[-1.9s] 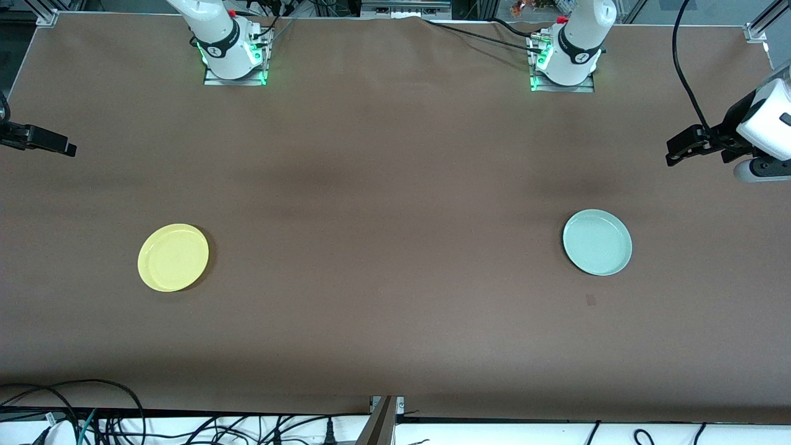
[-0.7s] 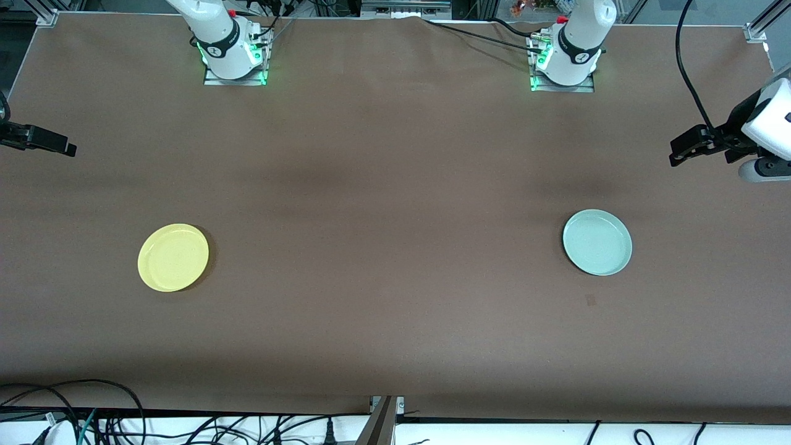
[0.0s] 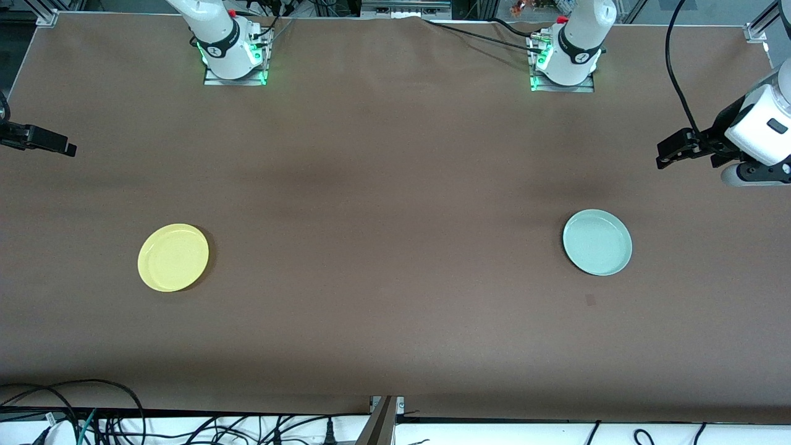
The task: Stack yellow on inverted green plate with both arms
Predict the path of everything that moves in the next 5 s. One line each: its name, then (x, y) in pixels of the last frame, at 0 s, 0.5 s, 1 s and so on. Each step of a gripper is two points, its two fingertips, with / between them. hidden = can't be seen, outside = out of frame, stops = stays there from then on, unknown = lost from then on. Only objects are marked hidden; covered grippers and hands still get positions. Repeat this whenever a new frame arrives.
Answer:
robot's left gripper: (660, 163)/(710, 162) (658, 166)/(708, 164) (655, 167)/(705, 166) (652, 167)/(701, 166) (651, 167)/(700, 167) (653, 168)/(703, 167) (654, 169)/(703, 166) (646, 168)/(694, 165) (635, 183)/(678, 178) (625, 216)/(661, 210) (607, 235)/(637, 229)

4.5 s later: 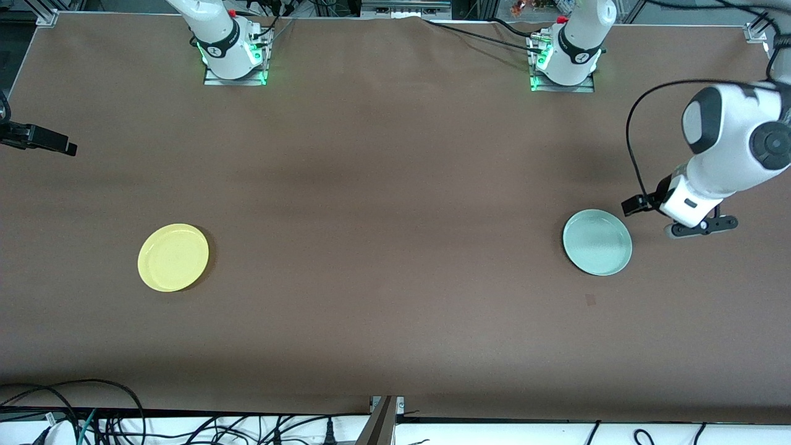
pale green plate: (597, 242) (597, 242) (597, 242) (583, 244) (559, 246) (529, 245) (478, 244) (439, 245) (408, 245) (394, 240) (382, 234)
robot's left gripper: (626, 214)/(662, 208) (607, 234)/(638, 228) (620, 236)/(638, 234) (625, 239)/(627, 239) (615, 245)/(616, 245) (568, 240)/(569, 240) (515, 235)/(516, 235) (464, 232)/(465, 232) (426, 230)/(427, 230) (408, 211)/(409, 210) (383, 196)/(392, 193)

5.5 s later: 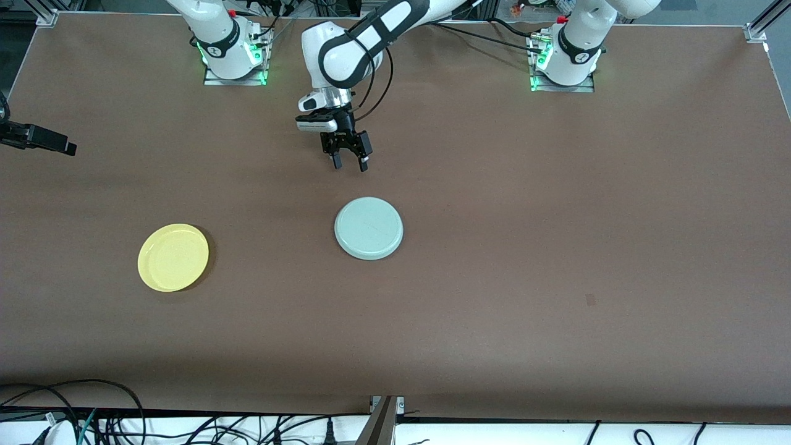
yellow plate: (173, 257) (173, 257) (173, 257) (173, 257) (173, 257) (173, 257) (178, 254) (183, 251) (200, 247) (270, 237) (338, 222)
robot's left gripper: (340, 168)/(365, 170) (351, 208)/(385, 212) (382, 224)/(419, 223) (443, 212)/(485, 213) (512, 184)/(558, 192) (598, 166)/(650, 173) (667, 156)/(723, 159) (665, 166)/(714, 167) (668, 168)/(718, 169) (686, 169)/(737, 168) (678, 173)/(729, 173)
robot's right gripper: (29, 146)/(74, 152) (30, 147)/(75, 153) (42, 157)/(86, 160) (56, 201)/(98, 199) (83, 239)/(119, 237) (121, 252)/(145, 253) (134, 257)/(146, 258) (142, 259)/(143, 259) (163, 250)/(163, 250) (244, 240)/(245, 240) (320, 223)/(321, 223)

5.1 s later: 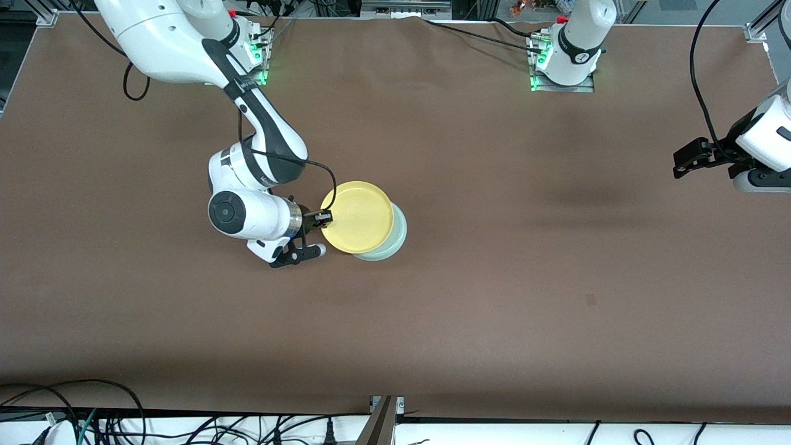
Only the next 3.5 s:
yellow plate: (357, 218) (369, 216) stops
robot's right gripper: (323, 226)/(324, 226) (336, 226)/(337, 225) (342, 226)/(343, 226) (332, 230)/(347, 226) (274, 234)/(309, 225) (169, 198)/(214, 194) (63, 134)/(112, 139) (40, 138)/(88, 146)

